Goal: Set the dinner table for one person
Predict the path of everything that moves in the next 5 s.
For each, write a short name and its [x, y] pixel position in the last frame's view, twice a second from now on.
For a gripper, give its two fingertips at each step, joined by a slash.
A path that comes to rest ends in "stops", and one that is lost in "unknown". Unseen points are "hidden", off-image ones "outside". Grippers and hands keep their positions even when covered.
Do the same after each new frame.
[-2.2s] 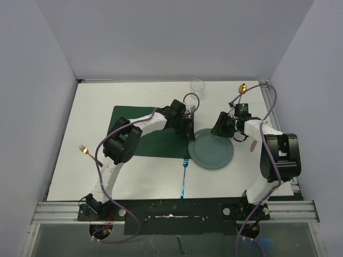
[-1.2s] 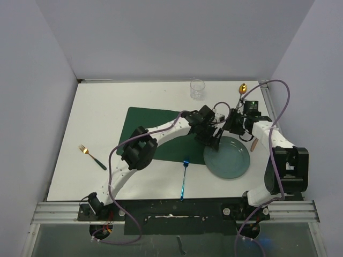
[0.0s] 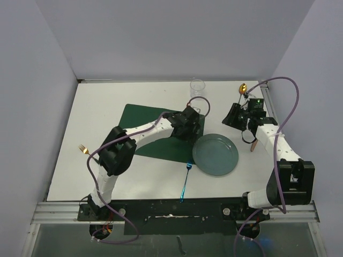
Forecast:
dark green placemat: [159, 134] [159, 134] [159, 134] [159, 134] [159, 134] [159, 134] [159, 134] [162, 133] [168, 132] [168, 131] [167, 128]
teal round plate: [215, 155] [215, 155] [215, 155] [216, 155] [223, 155] [233, 155] stops
robot's left gripper: [180, 138]/[192, 143] [172, 141]/[183, 139] [161, 126]/[173, 124] [143, 126]/[156, 123] [137, 127]/[150, 123] [132, 129]/[144, 125] [127, 132]/[139, 127] [119, 133]/[129, 125] [129, 129]/[135, 121] [125, 139]/[132, 131] [114, 135]/[123, 127]
robot's right gripper: [223, 122]/[230, 125] [219, 142]/[223, 144] [225, 151]/[226, 151] [229, 155]/[231, 156] [236, 151]/[237, 152] [248, 157]/[250, 157] [237, 133]/[239, 134] [209, 137]/[213, 139] [186, 144]/[189, 145] [179, 140]/[182, 140] [179, 138]/[182, 138]

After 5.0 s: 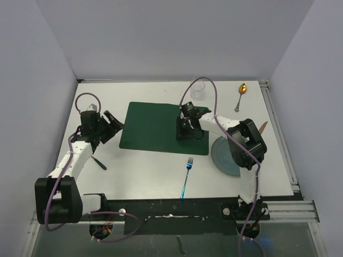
dark green placemat: [166, 128] [177, 127] [177, 127] [177, 127] [174, 131] [170, 134] [167, 138] [166, 142] stops
blue metallic fork: [186, 179] [186, 179] [186, 179] [186, 179] [186, 179] [186, 179] [186, 179] [186, 183] [185, 187] stops
robot's left gripper: [114, 135]/[123, 126] [115, 141]/[124, 132] [114, 140]/[125, 133] [135, 138]/[146, 133] [147, 128]/[158, 124] [145, 129]/[156, 126] [138, 141]/[150, 139] [135, 143]/[148, 141] [133, 133]/[147, 129] [137, 140]/[149, 137] [145, 150]/[157, 149]
robot's right gripper: [178, 138]/[181, 138] [190, 135]/[194, 135] [198, 129]/[203, 128] [210, 132]/[215, 132] [203, 132]/[207, 133] [200, 134]/[205, 134] [192, 144]/[197, 144] [191, 153]/[195, 152] [193, 147]/[198, 147] [186, 158]/[194, 157] [190, 172]/[197, 171]

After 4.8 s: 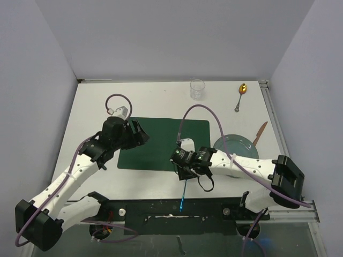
robot's left gripper: [136, 141]/[148, 138] [152, 164]/[166, 165] [145, 146]/[160, 145] [138, 146]/[154, 145] [136, 146]/[152, 144] stops
robot's right gripper: [182, 176]/[189, 174] [193, 170]/[200, 170] [185, 189]/[191, 188] [181, 190]/[186, 189] [184, 191]/[190, 190] [184, 190]/[190, 191] [185, 191]/[187, 191] [188, 188]/[189, 188] [194, 181]/[196, 181] [185, 183]/[195, 184] [189, 184]/[195, 185]

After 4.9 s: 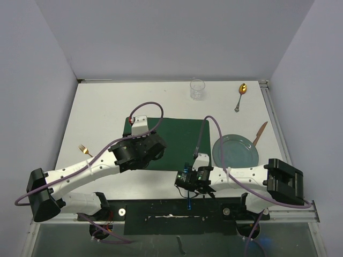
blue metallic fork: [188, 186] [187, 185] [187, 184] [195, 171] [222, 141] [235, 111] [214, 99] stops
robot's left gripper: [135, 145]/[151, 144] [134, 146]/[150, 144] [132, 146]/[147, 144] [131, 146]/[146, 144] [131, 147]/[147, 144] [130, 146]/[146, 144] [123, 146]/[139, 143] [121, 148]/[137, 144] [118, 150]/[134, 146] stops
robot's right gripper: [190, 184]/[197, 185] [186, 182]/[192, 183] [186, 181]/[187, 181] [188, 165]/[190, 165] [225, 138]/[226, 138] [237, 103]/[238, 104] [214, 100]/[215, 101] [216, 95]/[217, 96] stops

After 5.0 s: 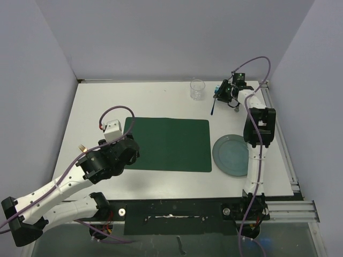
dark green placemat: [166, 144] [166, 144] [166, 144] [166, 144] [170, 140] [173, 137] stops
robot's left gripper: [117, 150]/[133, 146] [135, 151]/[150, 148] [147, 149]/[148, 149] [144, 161]/[144, 161] [149, 163]/[150, 162] [157, 156]/[157, 156] [153, 157]/[154, 157] [145, 156]/[146, 156] [153, 149]/[155, 149] [175, 144]/[178, 142] [181, 147]/[183, 142]
robot's right gripper: [214, 96]/[218, 99] [206, 98]/[209, 99] [188, 148]/[189, 148] [184, 167]/[185, 166] [188, 164]/[189, 164] [192, 159]/[194, 159] [194, 159]/[195, 159] [199, 156]/[200, 156] [202, 143]/[205, 143] [220, 145]/[227, 148] [223, 148]/[232, 154]

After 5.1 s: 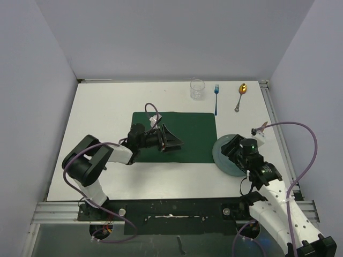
robot's left gripper: [181, 147]/[183, 142] [181, 148]/[183, 144] [178, 141]/[184, 138] [183, 150]/[187, 145] [188, 144]/[193, 141] [201, 143]/[206, 140] [209, 146]/[215, 143] [211, 145]/[218, 144] [209, 147]/[217, 145] [209, 147]/[216, 146] [212, 149]/[219, 147]
robot's right gripper: [222, 147]/[231, 153] [221, 150]/[230, 156] [223, 152]/[231, 159] [224, 155]/[232, 161] [226, 158]/[235, 165] [228, 163]/[236, 171] [229, 167]/[237, 175] [234, 164]/[242, 173] [237, 161]/[244, 170] [237, 163]/[243, 172] [238, 166]/[245, 175]

